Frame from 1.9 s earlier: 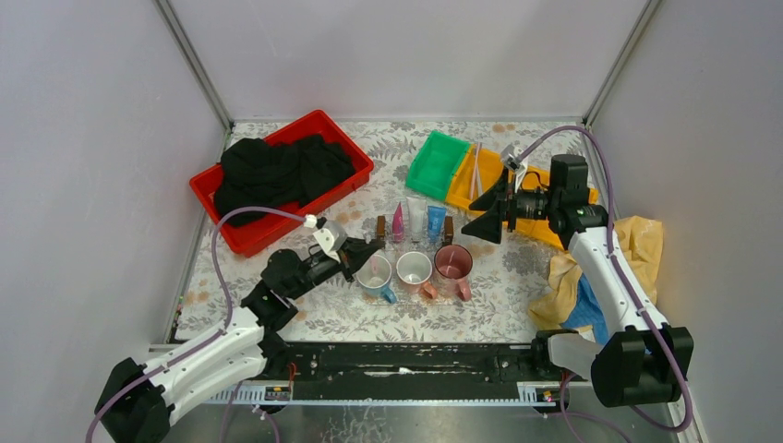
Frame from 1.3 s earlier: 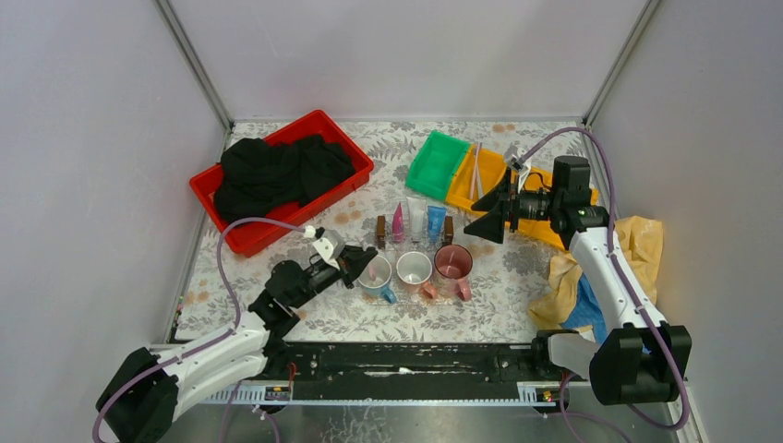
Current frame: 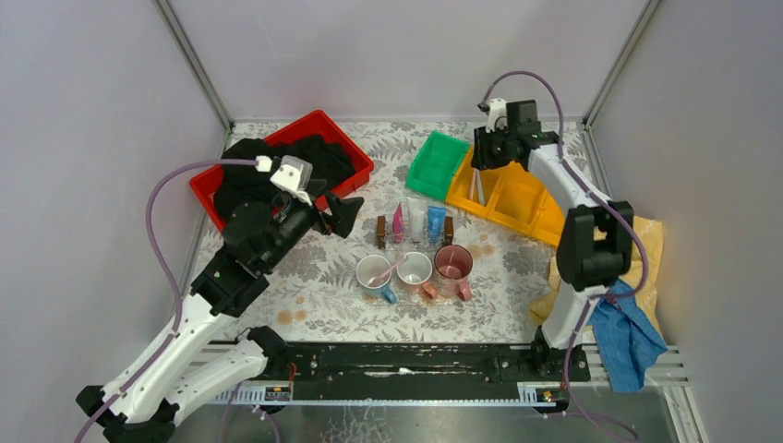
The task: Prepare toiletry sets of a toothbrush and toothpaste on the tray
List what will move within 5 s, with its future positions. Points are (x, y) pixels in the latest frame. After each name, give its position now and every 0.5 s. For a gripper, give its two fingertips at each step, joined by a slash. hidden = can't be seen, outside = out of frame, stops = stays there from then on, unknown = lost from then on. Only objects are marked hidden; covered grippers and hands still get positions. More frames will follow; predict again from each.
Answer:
pink toothbrush: (473, 176) (473, 176) (473, 176) (476, 177) (478, 176) (475, 176) (456, 187) (433, 228) (418, 240) (418, 245) (419, 248)
robot's left gripper: (328, 181)/(363, 196) (316, 205)/(351, 218) (312, 205)/(346, 218) stops
robot's right gripper: (473, 164)/(482, 162) (473, 162)/(479, 161) (473, 164)/(478, 163) (476, 160)/(477, 160) (477, 157)/(478, 157) (476, 149)/(476, 149) (457, 169)/(457, 169) (431, 222)/(431, 222) (416, 229)/(416, 229) (415, 234)/(415, 234) (415, 237)/(415, 237)

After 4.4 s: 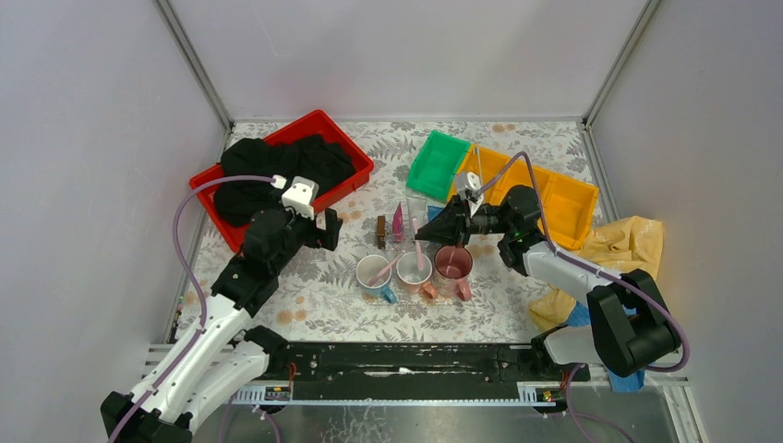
pink toothbrush: (418, 245) (418, 247) (420, 249) (421, 252) (399, 263) stops
robot's right gripper: (415, 234)/(415, 234) (415, 237)/(415, 237) (416, 240)/(416, 240) (417, 245)/(417, 244) (421, 246)/(420, 234) (458, 206)/(462, 190) (469, 175)/(482, 168) (474, 177)/(490, 173) (474, 167)/(485, 164) (475, 169)/(482, 167) (477, 167)/(477, 167)

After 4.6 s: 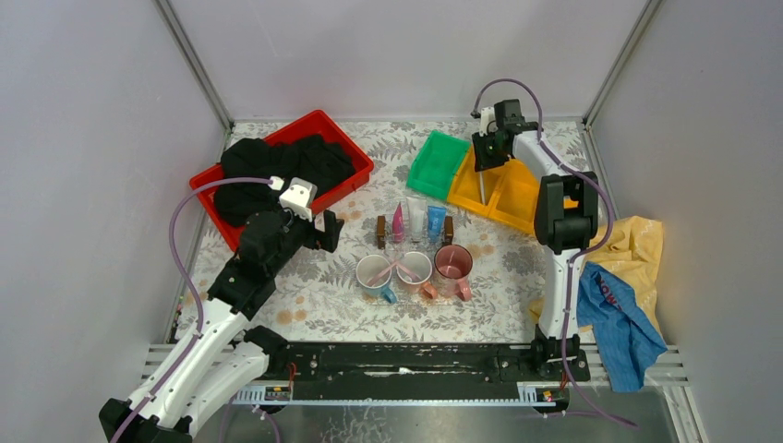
pale blue toothbrush: (481, 179) (478, 179) (475, 179) (470, 187) (460, 212) (456, 231) (456, 247) (453, 258) (442, 264) stops
robot's left gripper: (309, 206)/(343, 219) (309, 206)/(343, 219) (309, 206)/(343, 219) (309, 206)/(343, 219) (309, 206)/(343, 220) (309, 206)/(343, 220) (309, 206)/(343, 220) (309, 206)/(343, 220) (311, 205)/(345, 217) (304, 159)/(331, 171) (281, 135)/(302, 155)
robot's right gripper: (476, 170)/(481, 169) (478, 164)/(478, 164) (482, 143)/(482, 143) (462, 175)/(462, 175) (455, 201)/(455, 201) (449, 222)/(449, 222) (448, 240)/(448, 238) (450, 254)/(449, 249) (457, 227)/(460, 203) (498, 162)/(532, 136) (558, 129)/(611, 106)

